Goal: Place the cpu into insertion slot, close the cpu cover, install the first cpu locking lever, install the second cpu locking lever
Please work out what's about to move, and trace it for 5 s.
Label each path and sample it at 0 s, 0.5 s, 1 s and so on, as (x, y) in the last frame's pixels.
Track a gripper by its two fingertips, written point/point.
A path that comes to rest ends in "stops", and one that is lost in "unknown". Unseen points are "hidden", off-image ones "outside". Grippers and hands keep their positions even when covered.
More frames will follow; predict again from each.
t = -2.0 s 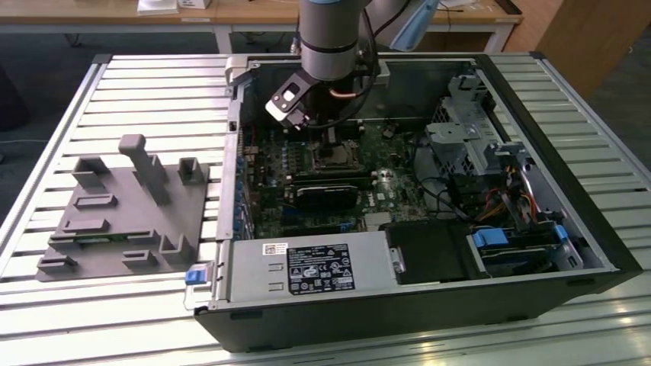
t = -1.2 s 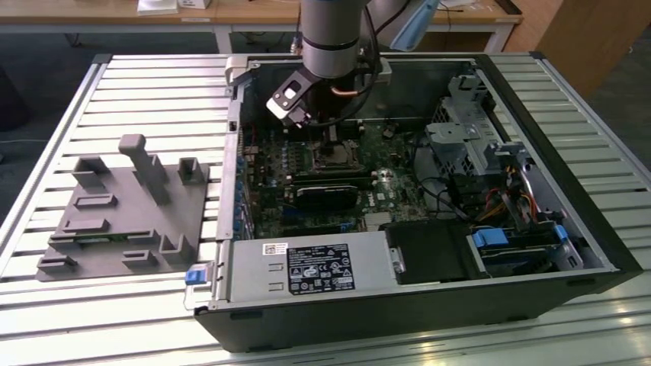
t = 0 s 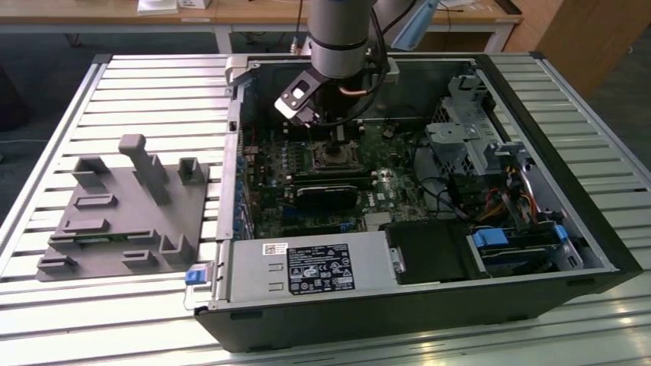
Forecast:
gripper: (333, 158)/(333, 158) (334, 158)/(334, 158) (335, 158)/(334, 158) (335, 157)/(335, 157) (335, 156)/(335, 155) (335, 155)/(335, 155) (335, 152)/(335, 152) (336, 147)/(336, 147) (337, 141)/(337, 141) (338, 134)/(338, 134) (338, 133)/(338, 133)

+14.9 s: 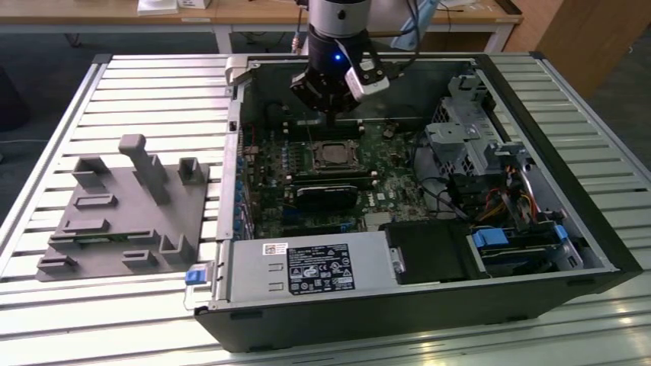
gripper: (329, 133)/(329, 133) (328, 133)/(327, 133) (325, 133)/(325, 133) (323, 133)/(323, 133) (320, 134)/(320, 134) (319, 134)/(319, 134) (318, 134)/(318, 134) (317, 134)/(317, 134) (314, 134)/(313, 134) (309, 134)/(309, 134) (305, 134)/(305, 134)

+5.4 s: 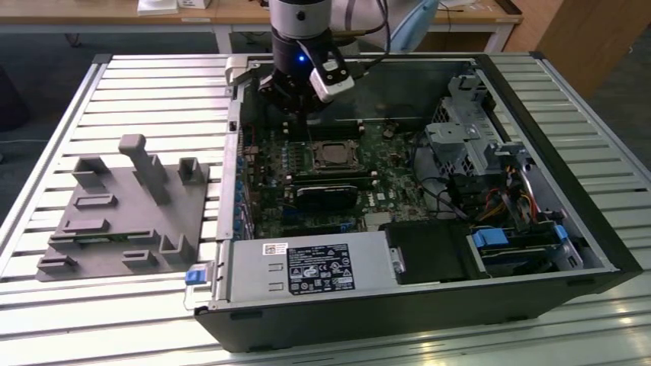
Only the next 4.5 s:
cpu locking lever: (309, 131) (309, 131) (309, 131) (309, 131) (309, 131) (310, 131) (313, 130) (316, 129) (329, 134) (330, 135)
gripper: (303, 134)/(302, 134) (301, 133)/(300, 133) (299, 130)/(299, 130) (299, 129)/(299, 129) (299, 128)/(299, 128) (301, 127)/(300, 127) (308, 127)/(307, 127) (313, 126)/(313, 126) stops

